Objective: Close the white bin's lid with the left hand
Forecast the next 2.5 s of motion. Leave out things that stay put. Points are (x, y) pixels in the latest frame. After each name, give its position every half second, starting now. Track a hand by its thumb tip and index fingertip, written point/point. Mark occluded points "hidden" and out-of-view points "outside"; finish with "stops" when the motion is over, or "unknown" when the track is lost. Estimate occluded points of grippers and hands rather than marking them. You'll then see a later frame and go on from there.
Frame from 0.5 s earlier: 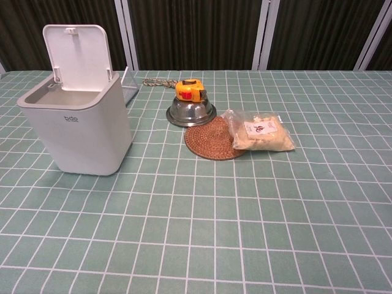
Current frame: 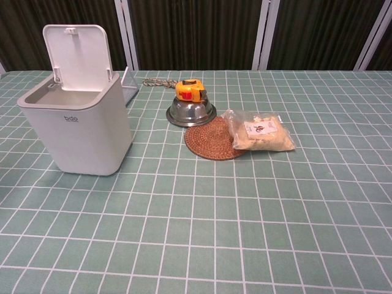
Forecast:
white bin lid: (78, 58) (78, 58) (78, 58) (70, 75) (70, 89) (70, 89)
left robot hand: outside (56, 38)/(78, 21) (67, 45)/(81, 29) (40, 63)/(75, 72) (40, 89)/(76, 100) outside

